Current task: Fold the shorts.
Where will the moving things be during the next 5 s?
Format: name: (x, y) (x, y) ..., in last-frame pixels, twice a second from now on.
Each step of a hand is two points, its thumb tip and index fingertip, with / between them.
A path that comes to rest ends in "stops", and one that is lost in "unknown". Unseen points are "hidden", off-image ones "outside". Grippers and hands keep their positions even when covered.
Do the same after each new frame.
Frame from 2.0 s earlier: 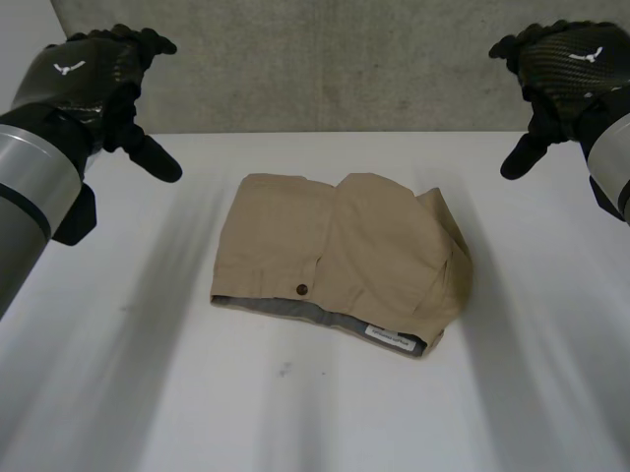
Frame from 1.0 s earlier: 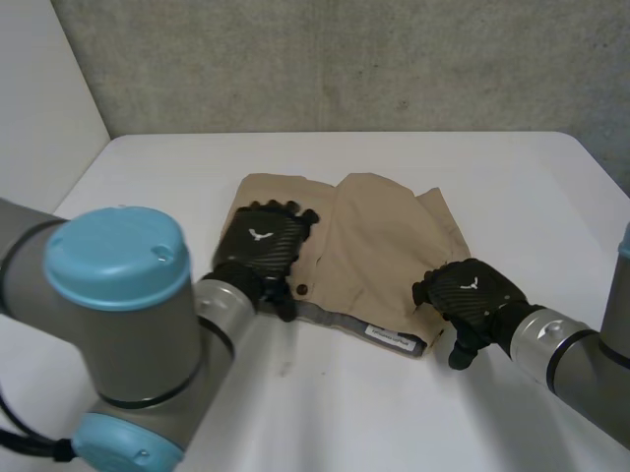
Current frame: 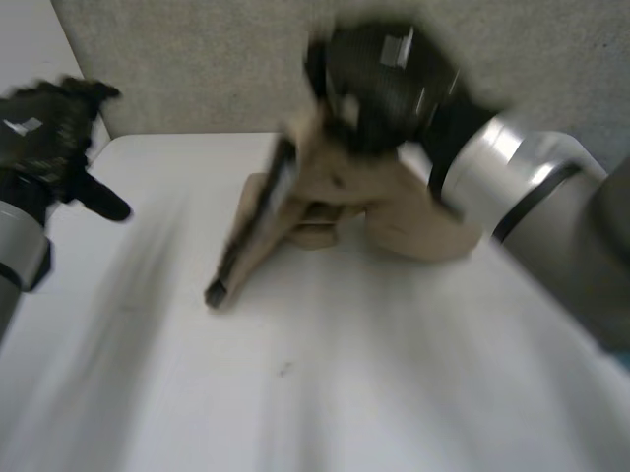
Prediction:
khaki shorts: (333, 197) (393, 302) (404, 324) (404, 324) (402, 275) (399, 305) (399, 305) (383, 298) (314, 273) (290, 273) (290, 273)
left robot hand: (126, 214)/(117, 93) (108, 225)/(101, 104) (158, 285)/(168, 176) (190, 336)/(211, 246) (190, 331)/(211, 238) (247, 355)/(285, 254) (314, 397)/(354, 313) (310, 375)/(343, 311) (189, 254)/(209, 197) (189, 288)/(216, 216) (197, 353)/(215, 294)
right robot hand: (340, 133)/(317, 90) (469, 183)/(467, 107) (448, 314)/(412, 234) (423, 356)/(401, 319) (435, 113)/(419, 54) (476, 236)/(450, 153) (502, 306)/(470, 224) (511, 333)/(475, 249) (490, 326)/(453, 245) (446, 301)/(414, 241) (436, 293)/(403, 247)

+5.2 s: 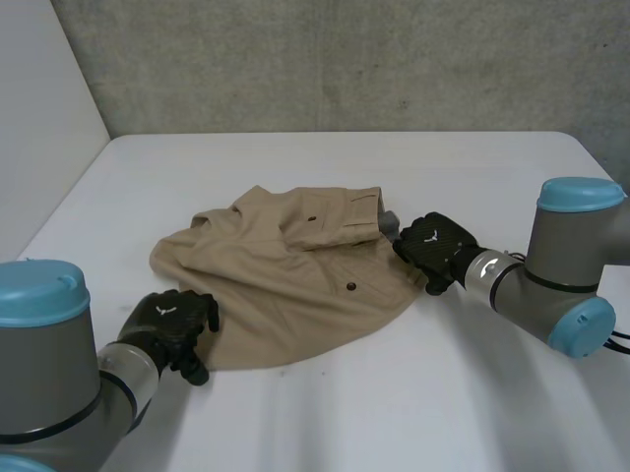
khaki shorts: (290, 273) (291, 273) (292, 272) (292, 277) (297, 270) (280, 194) (293, 182) (340, 240) (349, 273) (348, 273) (345, 259)
left robot hand: (201, 380)/(215, 324) (201, 355)/(211, 316) (201, 317)/(208, 271) (201, 361)/(213, 315) (194, 334)/(205, 295) outside outside (214, 117)/(214, 67) (211, 230)/(221, 138) (219, 333)/(235, 266) (233, 270)/(242, 235)
right robot hand: (432, 289)/(399, 250) (431, 269)/(404, 238) (436, 240)/(415, 212) (435, 260)/(412, 231) (438, 265)/(415, 235) (513, 117)/(492, 94) (530, 67)/(512, 30) (477, 147)/(463, 77) (480, 262)/(449, 190) (487, 331)/(460, 283) (477, 324)/(458, 292)

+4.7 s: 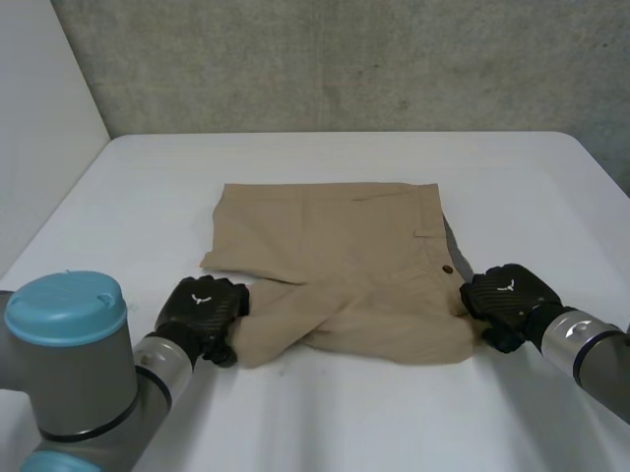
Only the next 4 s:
khaki shorts: (348, 272) (343, 251) (339, 244) (341, 246) (341, 245) (329, 267) (329, 325) (339, 307) (339, 269)
left robot hand: (229, 361)/(244, 311) (235, 209)/(241, 185) (202, 258)/(216, 178) (243, 302)/(260, 258) (250, 281)/(262, 256) (209, 330)/(223, 303) (166, 403)/(178, 376) (193, 289)/(203, 264) (226, 221)/(234, 199)
right robot hand: (487, 337)/(468, 305) (470, 315)/(451, 284) (445, 257)/(435, 234) (441, 265)/(433, 244) (441, 265)/(431, 244) (459, 292)/(439, 264) (501, 357)/(461, 320) (478, 298)/(452, 269) (435, 231)/(417, 205)

